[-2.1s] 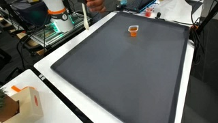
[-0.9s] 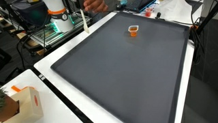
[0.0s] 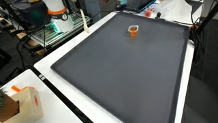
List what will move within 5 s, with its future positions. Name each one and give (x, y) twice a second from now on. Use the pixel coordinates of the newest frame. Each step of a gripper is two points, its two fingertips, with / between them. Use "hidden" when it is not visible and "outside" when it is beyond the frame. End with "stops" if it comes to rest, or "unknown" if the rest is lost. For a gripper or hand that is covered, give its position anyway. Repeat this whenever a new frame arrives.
white plastic spoon: (84, 21) (84, 21) (84, 21) (94, 18) (109, 14) (125, 10) (132, 16) (132, 24) (130, 26) (129, 27) (131, 25)
gripper: (79, 9)/(82, 8) (79, 9)/(82, 8) (79, 9)/(82, 8) (80, 9)/(83, 8) (108, 0)/outside (123, 2)/outside (130, 10)/(130, 8) (129, 20)/(129, 18) (127, 24)/(127, 22) stops

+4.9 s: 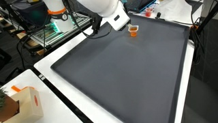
white plastic spoon: (130, 26) (133, 24) (134, 23) (135, 21) (134, 20) (132, 21) (130, 14) (131, 18) (132, 22) (133, 26) (135, 28)
gripper: (126, 24)/(127, 22) (130, 21)/(131, 19) (134, 17)/(135, 15) (136, 13)/(136, 12) (135, 11)/(135, 11) (134, 11)/(134, 10) (133, 3)/(133, 3) (134, 6)/(135, 7) (135, 12)/(136, 13) (137, 17)/(138, 18) (139, 18)/(139, 19)

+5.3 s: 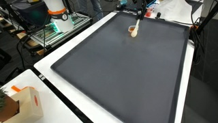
white plastic spoon: (136, 28) (140, 27) (142, 26) (140, 23) (137, 19) (135, 16) (133, 13) (132, 12) (132, 11) (132, 12) (133, 14)
gripper: (140, 18)/(140, 19) (145, 18)/(146, 19) (146, 15)/(146, 16) (144, 12)/(144, 12) (140, 7)/(141, 8) (138, 4)/(138, 4) (134, 2)/(135, 2) (133, 2)/(134, 1) (133, 0)/outside (133, 0)/outside (136, 2)/(136, 1)

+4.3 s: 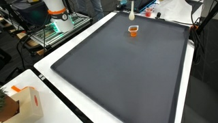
white plastic spoon: (132, 11) (133, 13) (134, 15) (134, 18) (133, 21) (133, 24) (133, 25) (133, 26) stops
gripper: (133, 0)/outside (135, 1)/(136, 0) (135, 5)/(136, 5) (133, 10)/(134, 9) (131, 14)/(132, 13) (131, 17)/(132, 16) (130, 20)/(131, 18) (130, 21)/(131, 20) (129, 23)/(130, 21) stops

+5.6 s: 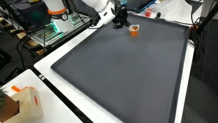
white plastic spoon: (132, 28) (133, 28) (134, 28) (134, 28) (134, 28) (135, 28) (136, 27) (137, 27) (137, 26) (138, 24) (144, 14)
orange jelly piece: hidden hidden hidden hidden hidden (138, 27) (139, 26) (140, 26) (140, 25) (141, 23) (147, 14)
gripper: (127, 26)/(128, 24) (128, 25)/(129, 24) (128, 26)/(129, 25) (128, 27)/(129, 26) (129, 27)/(129, 26) (128, 28)/(129, 26) (129, 28)/(130, 26) (130, 28)/(131, 26) (130, 27)/(131, 25) (131, 26)/(131, 24) (134, 16)/(135, 14)

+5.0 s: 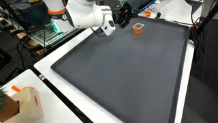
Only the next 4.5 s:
white plastic spoon: (144, 14) hidden hidden (131, 25) (126, 28) (125, 26) (126, 24) (129, 17) (132, 13) (136, 18)
orange jelly piece: (147, 14) hidden hidden (135, 43) stops
gripper: (134, 16)/(135, 14) (136, 2)/outside (134, 3)/outside (130, 13)/(132, 11) (124, 21)/(125, 20) (123, 17)/(125, 16) (124, 15)/(125, 14) (130, 7)/(131, 7) outside (140, 6)/(140, 7)

